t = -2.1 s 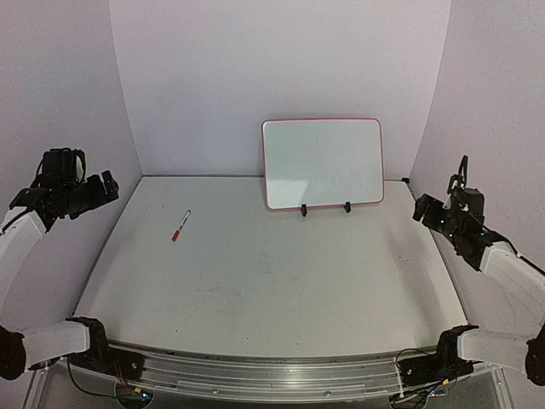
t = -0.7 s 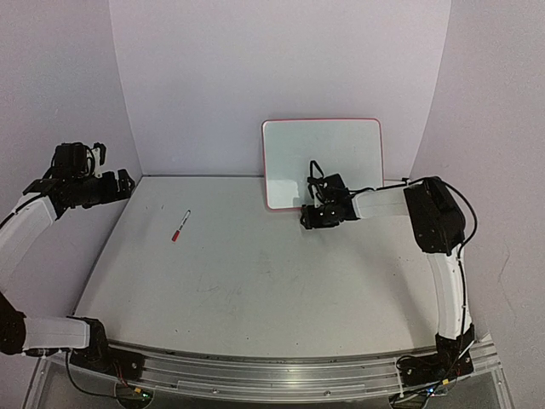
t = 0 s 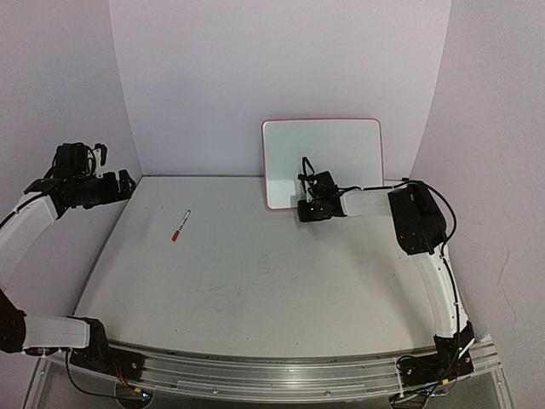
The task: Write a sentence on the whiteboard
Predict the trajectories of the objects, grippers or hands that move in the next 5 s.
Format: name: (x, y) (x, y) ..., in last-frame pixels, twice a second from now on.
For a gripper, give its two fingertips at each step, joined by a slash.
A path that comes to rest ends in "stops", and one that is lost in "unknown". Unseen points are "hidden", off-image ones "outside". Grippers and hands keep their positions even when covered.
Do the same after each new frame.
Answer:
red-framed whiteboard: (323, 164) (322, 164) (317, 170) (299, 186) (277, 200) (273, 203) stops
white marker pen: (183, 222) (183, 222) (183, 222) (183, 222) (183, 222) (183, 222) (183, 222) (183, 222) (183, 222) (182, 221) (220, 233)
red marker cap: (175, 236) (175, 236) (175, 236) (175, 236) (175, 236) (175, 236) (175, 236) (175, 236) (175, 236) (175, 234) (207, 247)
left gripper: (135, 186)/(133, 181) (136, 186)/(134, 181) (136, 186)/(135, 181) (137, 186)/(135, 182) (138, 189)/(137, 184) (147, 199)/(148, 196) (162, 216)/(167, 216) (173, 231)/(181, 232) (171, 236)/(179, 236) (172, 235)/(177, 236) (205, 250)/(207, 248)
right gripper: (301, 212)/(307, 209) (301, 213)/(307, 210) (299, 223)/(305, 220) (278, 243)/(284, 240) (258, 261)/(265, 259) (273, 262)/(279, 258) (298, 258)/(302, 253) (320, 253)/(322, 248) (326, 251)/(328, 246) (333, 252)/(334, 248) (323, 252)/(318, 246)

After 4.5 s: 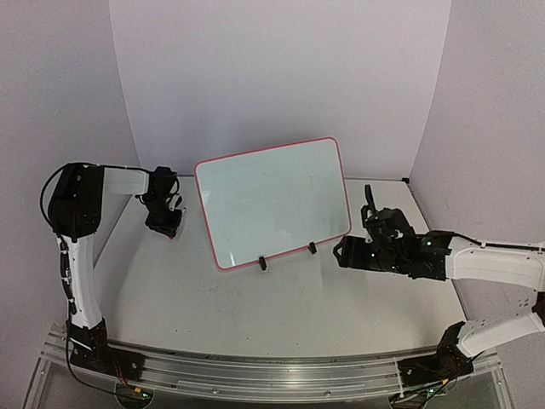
white marker pen: (180, 220) (217, 232) (254, 244) (283, 255) (295, 263) (297, 267) (298, 270) (299, 272) (299, 270) (309, 264) (326, 255)
red marker cap: (173, 233) (205, 247) (236, 260) (260, 270) (272, 278) (273, 281) (274, 284) (274, 287) (274, 287) (266, 291) (249, 299)
left gripper: (169, 234)/(175, 235) (202, 249)/(205, 247) (235, 263)/(235, 259) (261, 274)/(259, 268) (274, 280)/(272, 274) (275, 284)/(273, 278) (276, 287)/(274, 281) (276, 290)/(274, 284) (276, 290)/(274, 284) (268, 294)/(266, 288) (250, 302)/(248, 297)
right gripper: (334, 252)/(336, 248) (323, 252)/(320, 246) (313, 251)/(304, 243) (304, 254)/(292, 245) (300, 267)/(288, 257) (299, 269)/(288, 262) (298, 272)/(287, 266) (294, 276)/(287, 271) (293, 277)/(288, 271) (305, 269)/(301, 264) (324, 257)/(321, 253)

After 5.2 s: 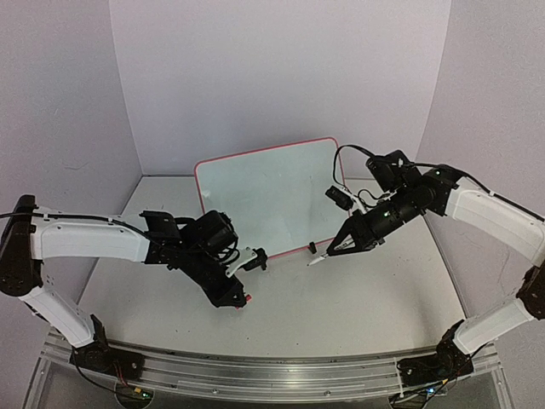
white marker pen: (331, 252) (340, 239) (343, 245) (335, 241) (319, 232) (295, 218) (273, 204) (261, 196) (246, 192) (235, 189) (231, 187)
red marker cap: (244, 302) (240, 294) (250, 302) (255, 304) stops
left gripper: (244, 304)/(243, 299) (240, 296)/(242, 291) (243, 303)/(250, 296) (230, 271)/(236, 264) (206, 214)/(207, 209) (206, 194)/(205, 190) (208, 192)/(208, 188) (204, 190)/(204, 187) stops
right gripper: (329, 255)/(326, 251) (338, 242)/(337, 237) (341, 247)/(339, 243) (332, 243)/(330, 240) (315, 234)/(315, 230) (289, 220)/(289, 216) (266, 206)/(266, 202) (254, 198)/(254, 195) (240, 194)/(240, 191) (229, 191)/(229, 187) (225, 188)/(225, 184)

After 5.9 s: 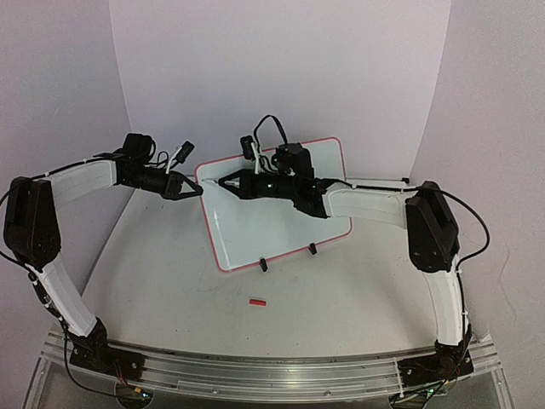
white marker pen: (226, 182) (227, 184) (228, 185) (230, 181) (234, 188) (236, 193) (236, 187) (236, 174) (235, 170) (242, 171) (247, 176)
right gripper: (219, 183)/(219, 180) (220, 184)/(220, 181) (221, 186)/(222, 181) (223, 181)/(223, 178) (228, 189)/(228, 185) (229, 193)/(229, 190) (229, 188)/(229, 184) (229, 176)/(230, 172) (229, 171)/(229, 167) (236, 172)/(237, 168) (241, 178)/(242, 174)

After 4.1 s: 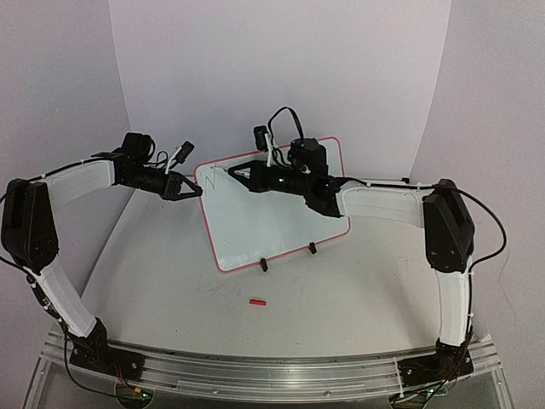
white marker pen: (234, 171) (245, 171) (247, 180) (247, 179) (243, 177) (242, 193) (244, 188) (245, 184) (245, 181) (247, 182) (251, 185)
right gripper: (227, 173)/(228, 169) (239, 172)/(240, 168) (241, 181)/(242, 177) (240, 181)/(241, 177) (236, 178)/(237, 175) (235, 193)/(236, 190) (237, 190)/(238, 186) (238, 186)/(239, 182) (238, 182)/(239, 179) (240, 183)/(241, 179) (244, 187)/(245, 183)

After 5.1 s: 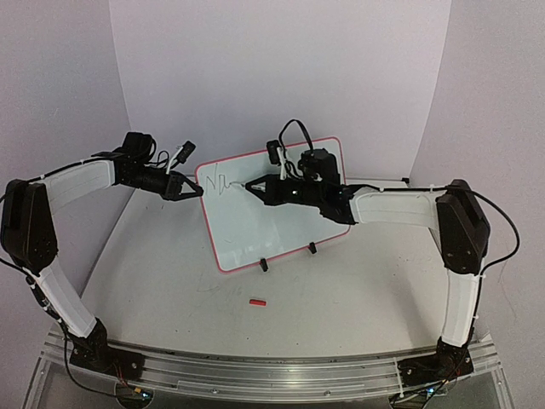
white marker pen: (251, 186) (252, 174) (249, 177) (251, 178) (255, 188) (255, 190) (256, 183) (256, 176) (257, 177) (263, 175) (266, 179)
right gripper: (244, 187)/(245, 184) (246, 176)/(247, 171) (242, 178)/(243, 174) (244, 180)/(245, 175) (248, 188)/(249, 184) (249, 191)/(250, 187) (249, 184)/(250, 180) (250, 177)/(250, 174) (251, 178)/(252, 174) (256, 176)/(257, 172) (260, 180)/(260, 176)

